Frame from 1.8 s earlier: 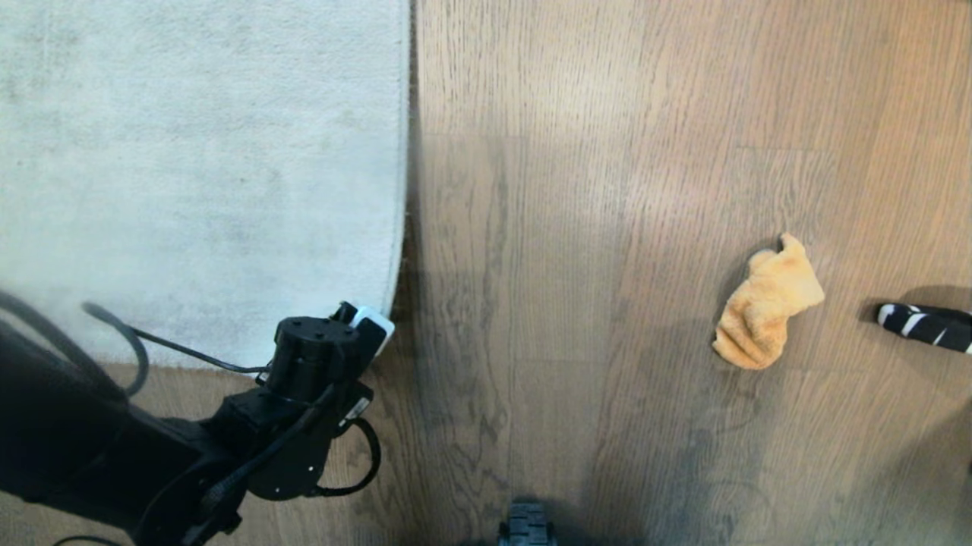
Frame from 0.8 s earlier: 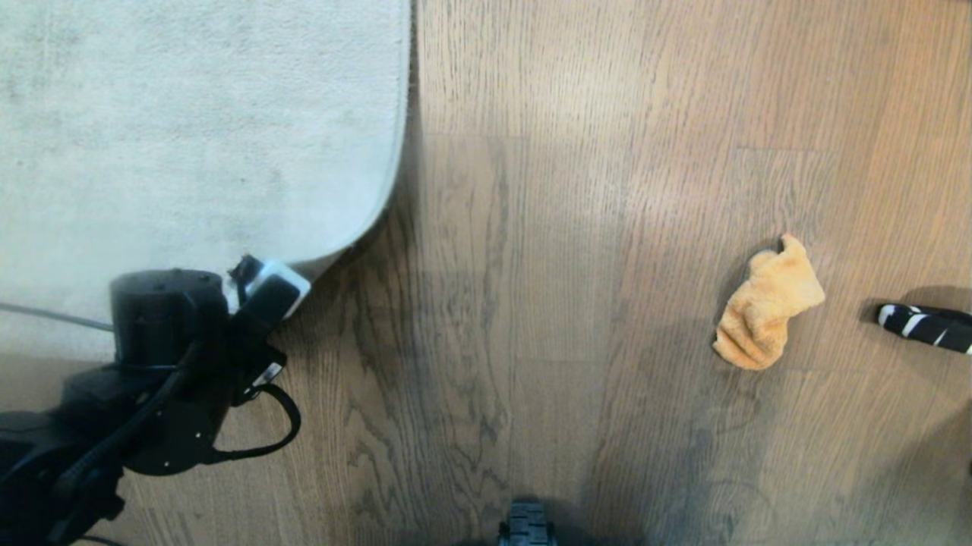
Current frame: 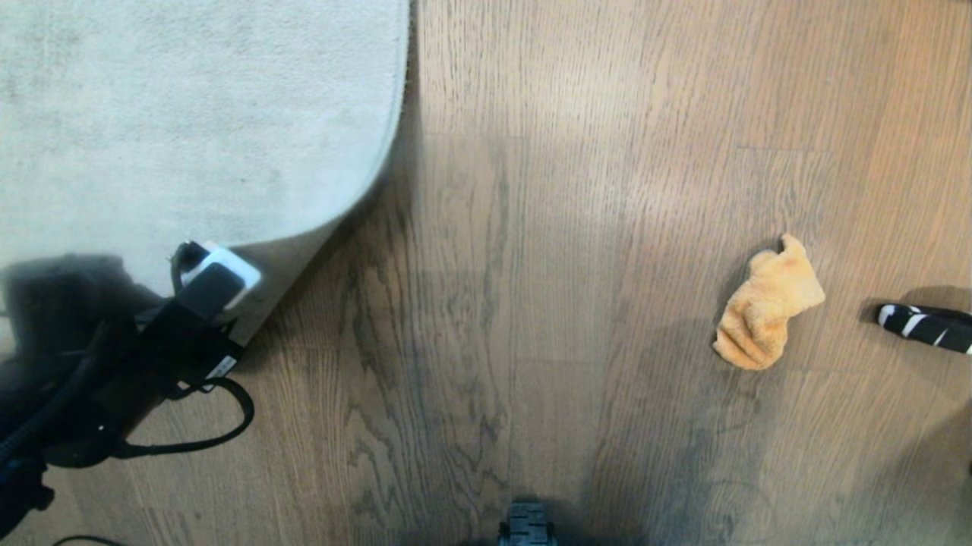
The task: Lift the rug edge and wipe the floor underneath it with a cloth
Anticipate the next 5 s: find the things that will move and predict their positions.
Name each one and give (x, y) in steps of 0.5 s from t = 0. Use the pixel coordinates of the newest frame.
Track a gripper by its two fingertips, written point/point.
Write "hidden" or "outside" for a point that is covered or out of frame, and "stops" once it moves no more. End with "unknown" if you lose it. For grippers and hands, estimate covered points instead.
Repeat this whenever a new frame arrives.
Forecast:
light grey rug: (187, 164) (183, 160) (178, 155) (166, 144) (150, 133) (130, 123) (126, 123) stops
robot's left gripper: (196, 304)/(226, 323) (194, 303)/(223, 320) (148, 249)/(184, 268) (70, 190)/(113, 212) outside/(13, 147) outside outside outside outside outside outside

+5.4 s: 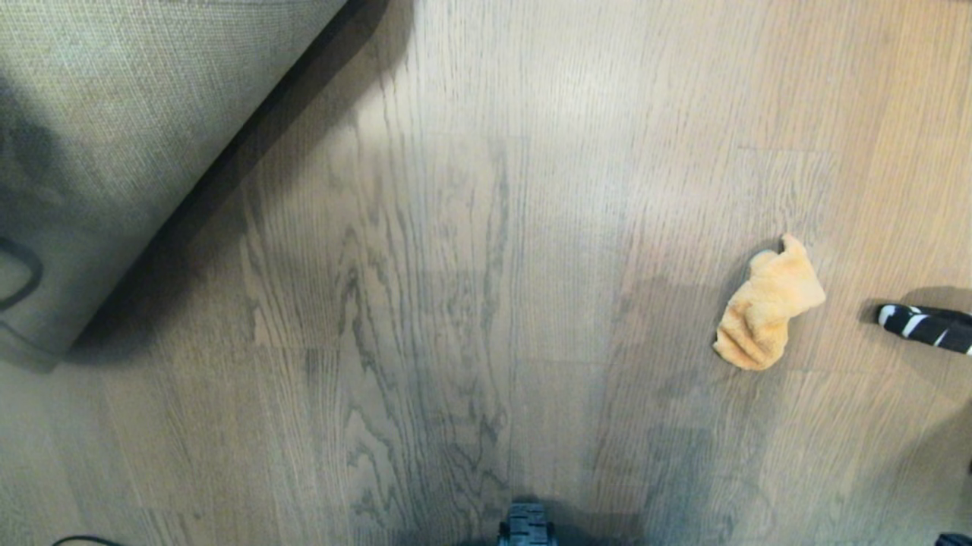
robot's left gripper: outside outside outside outside outside outside outside outside outside outside outside/(0, 216)
robot's right gripper: (946, 525)/(948, 523) (864, 480)/(865, 479) (804, 411)/(805, 410) (785, 396)/(786, 395) (757, 397)/(783, 376) (727, 366)/(767, 336) (720, 350)/(766, 323) (725, 325)/(778, 303) (729, 326)/(784, 305) (756, 334)/(824, 315) (760, 329)/(830, 311)

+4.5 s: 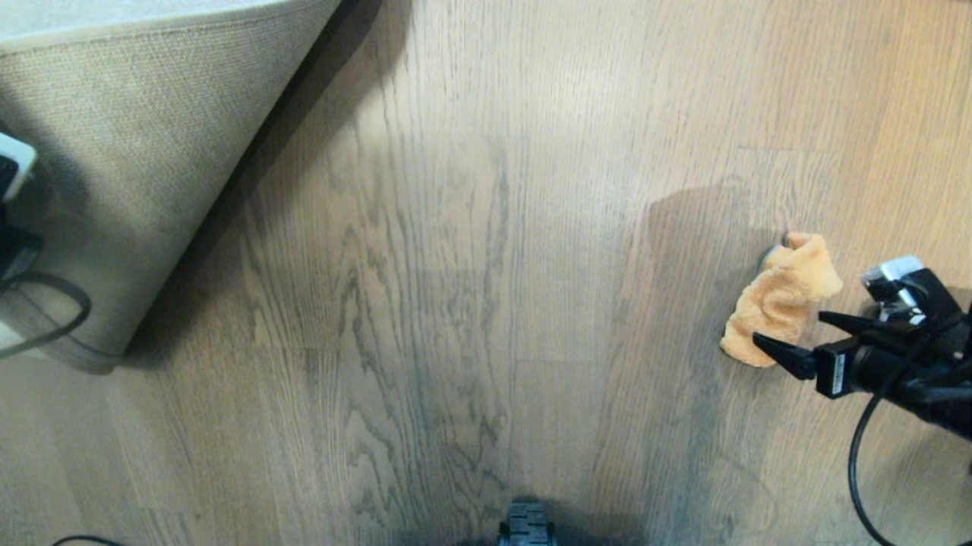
orange cloth: (781, 300) (781, 300) (782, 300) (785, 301) (791, 302) (804, 305) (830, 300) (847, 300) (864, 300) (871, 299) (873, 298)
robot's left gripper: outside outside/(1, 216) outside/(2, 217) outside/(6, 219) outside/(7, 219) outside/(7, 219) outside/(9, 218) outside/(8, 219) outside/(14, 242) stops
robot's right gripper: (758, 334)/(827, 315) (759, 327)/(830, 310) (755, 305)/(828, 292) (755, 302)/(829, 291) (774, 304)/(808, 299) (794, 309)/(802, 308) (818, 305)/(827, 304) (849, 305)/(858, 304) (858, 307)/(868, 306) stops

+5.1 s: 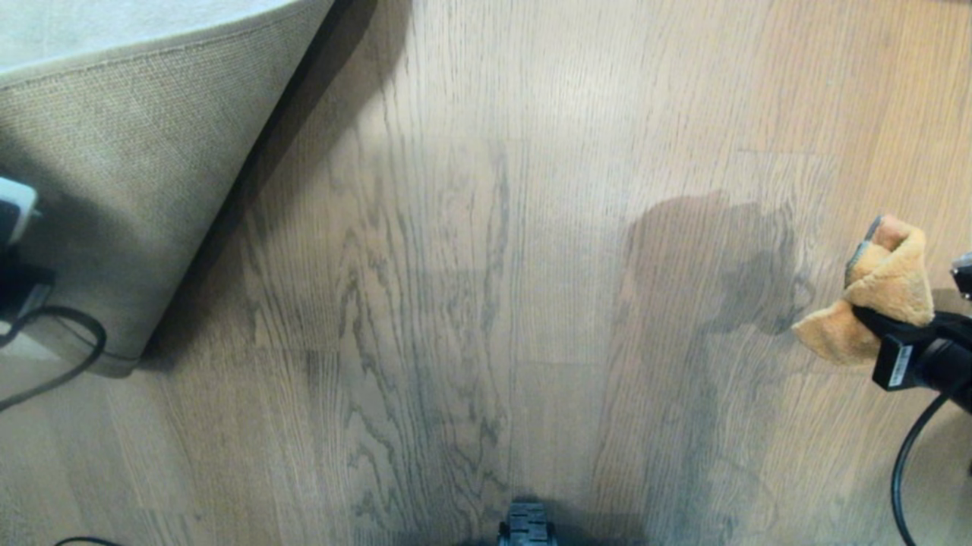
light grey rug: (121, 146) (121, 146) (121, 146) (121, 146) (121, 146) (121, 145) (121, 144) (120, 144) (117, 143) (108, 147) (100, 150)
orange cloth: (873, 297) (875, 296) (876, 296) (877, 298) (878, 300) (880, 302) (881, 303) (881, 305) (882, 306) stops
robot's left gripper: outside/(9, 240) outside/(6, 240) outside/(2, 237) outside outside outside outside outside outside outside outside

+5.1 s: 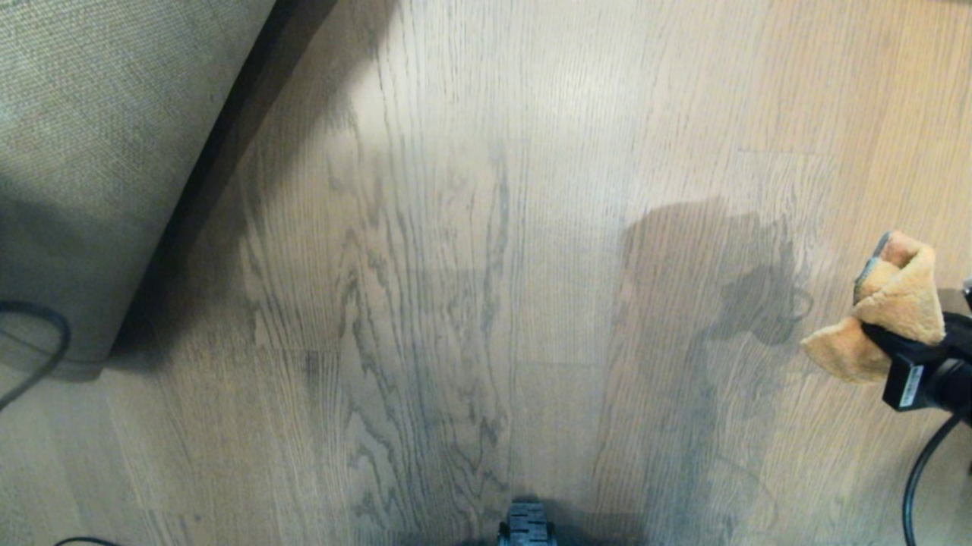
light grey rug: (100, 150) (100, 150) (100, 150) (100, 150) (100, 151) (100, 152) (105, 161) (116, 178) (121, 184) stops
orange cloth: (884, 314) (884, 314) (887, 316) (889, 317) (889, 317) (887, 317) (888, 314) (890, 314) (876, 314) (859, 314) (809, 315)
robot's right gripper: (874, 321)/(884, 320) (874, 322)/(884, 321) (876, 325)/(887, 323) (877, 326)/(888, 325) (877, 326)/(888, 325) (877, 326)/(888, 325) (877, 327)/(887, 325) (877, 327)/(887, 326) (877, 331)/(887, 330) (875, 328)/(886, 327) (795, 326)/(804, 323)

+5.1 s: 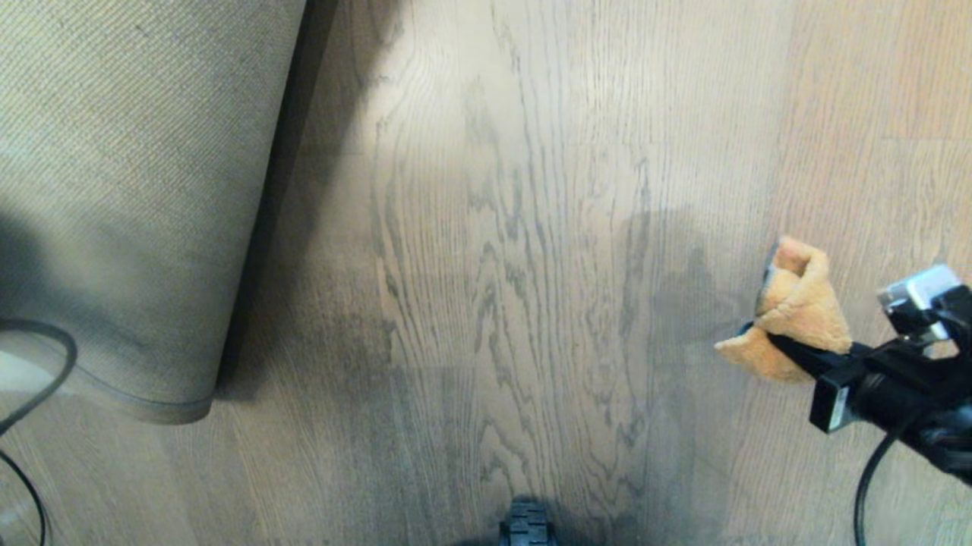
orange cloth: (790, 315) (604, 317) (470, 323) (416, 334) (362, 346) (375, 332) (397, 316) (405, 297) (421, 271) (442, 237) (458, 216)
robot's right gripper: (776, 327)/(784, 323) (586, 316)/(593, 311) (449, 349)/(457, 343) (371, 375)/(379, 368) (348, 374)/(356, 368) (372, 356)/(380, 351) (394, 326)/(401, 322) (403, 301)/(410, 297) (432, 262)/(439, 259) (484, 225)/(491, 223) (515, 202)/(522, 201)

